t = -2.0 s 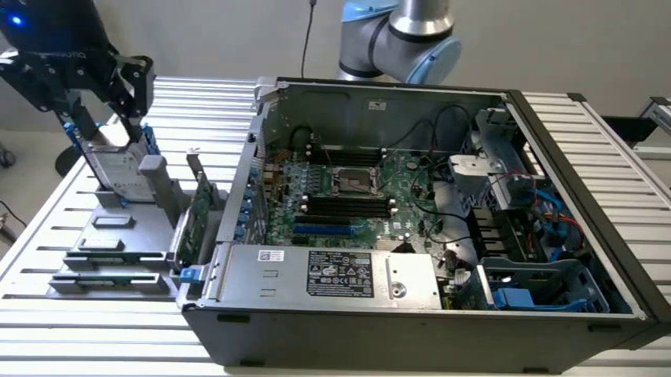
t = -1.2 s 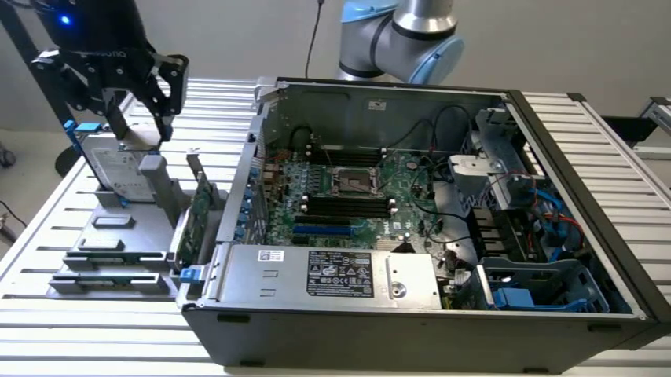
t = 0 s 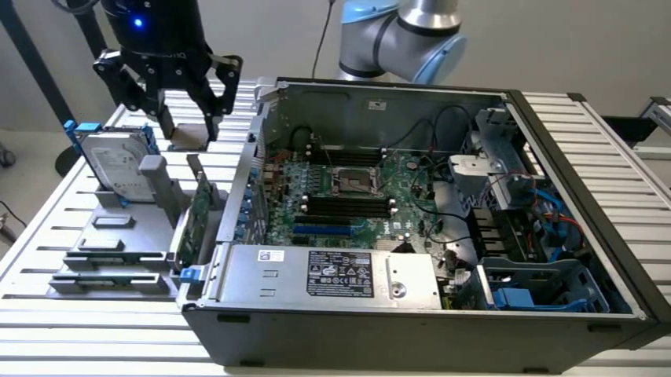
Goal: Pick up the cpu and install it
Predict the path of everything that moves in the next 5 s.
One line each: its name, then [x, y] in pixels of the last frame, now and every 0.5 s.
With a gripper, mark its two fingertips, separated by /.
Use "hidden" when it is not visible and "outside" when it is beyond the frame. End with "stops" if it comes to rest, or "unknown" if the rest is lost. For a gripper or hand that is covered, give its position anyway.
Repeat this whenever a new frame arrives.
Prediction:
silver square CPU: [190, 135] [209, 135] [229, 134] [248, 133] [266, 132] [282, 130] [296, 127] [308, 125] [320, 124] [332, 124] [345, 126]
gripper: [215, 134]/[176, 133] [234, 134]/[196, 133] [253, 134]/[215, 133] [271, 133]/[234, 132] [290, 132]/[254, 131] [305, 129]/[269, 128] [315, 126]/[281, 125] [326, 124]/[293, 123] [337, 124]/[305, 123] [349, 124]/[318, 123] [362, 127]/[332, 126]

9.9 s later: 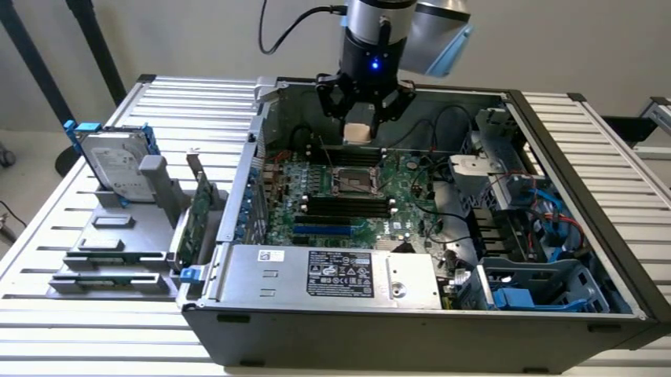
silver square CPU: [358, 133] [358, 134] [359, 137] [360, 139] [360, 142] [361, 144] [362, 146] stops
gripper: [371, 136]/[344, 134] [372, 138]/[345, 135] [373, 141]/[346, 136] [374, 144]/[348, 138] [375, 146]/[349, 139] [376, 149]/[351, 140] [376, 151]/[352, 141] [375, 153]/[352, 141] [372, 154]/[350, 141] [369, 155]/[349, 141] [367, 156]/[348, 141]

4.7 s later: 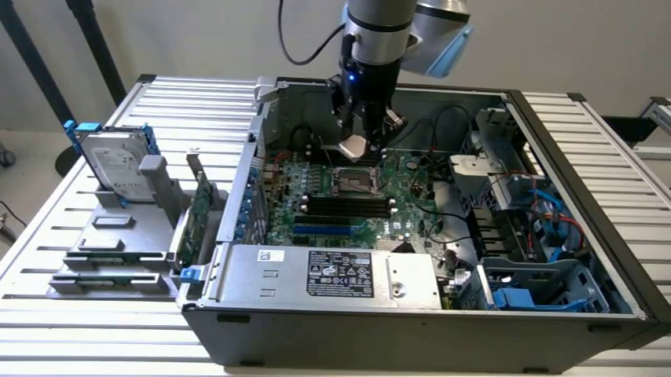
silver square CPU: [358, 148] [358, 148] [358, 149] [358, 149] [358, 150] [358, 151] [359, 152] [360, 153] [361, 155] [361, 158] [361, 161]
gripper: [368, 155]/[348, 141] [366, 156]/[348, 141] [366, 157]/[349, 141] [366, 158]/[351, 141] [366, 160]/[353, 142] [366, 162]/[355, 143] [366, 164]/[357, 145] [366, 166]/[359, 147] [365, 169]/[361, 150] [365, 172]/[362, 153] [364, 175]/[362, 156]

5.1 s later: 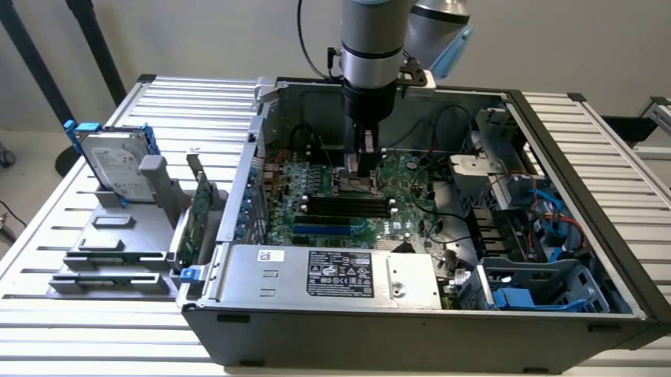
gripper: [364, 176]/[362, 157] [364, 179]/[362, 160] [363, 181]/[361, 163] [362, 182]/[360, 164] [360, 183]/[359, 165] [360, 184]/[358, 166] [359, 186]/[358, 167] stops

